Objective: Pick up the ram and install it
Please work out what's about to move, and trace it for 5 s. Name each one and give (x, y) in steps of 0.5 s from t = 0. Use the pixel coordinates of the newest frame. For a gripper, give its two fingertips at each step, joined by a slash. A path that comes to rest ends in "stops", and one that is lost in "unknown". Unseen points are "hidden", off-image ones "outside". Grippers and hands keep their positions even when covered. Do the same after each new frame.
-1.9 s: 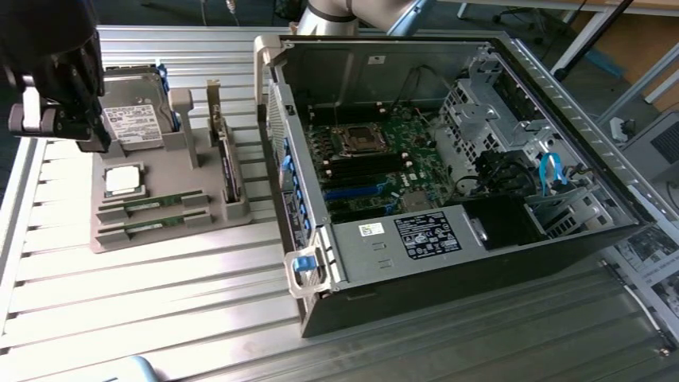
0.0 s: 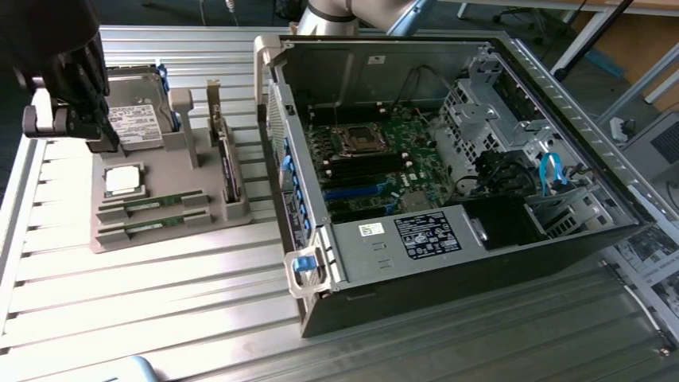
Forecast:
black two-finger gripper: (105, 152)/(107, 145) (105, 154)/(107, 147) (104, 155)/(106, 149) (104, 157)/(106, 151) (104, 159)/(105, 153) (105, 161)/(106, 154) (107, 162)/(107, 155) (108, 163)/(108, 157) stops

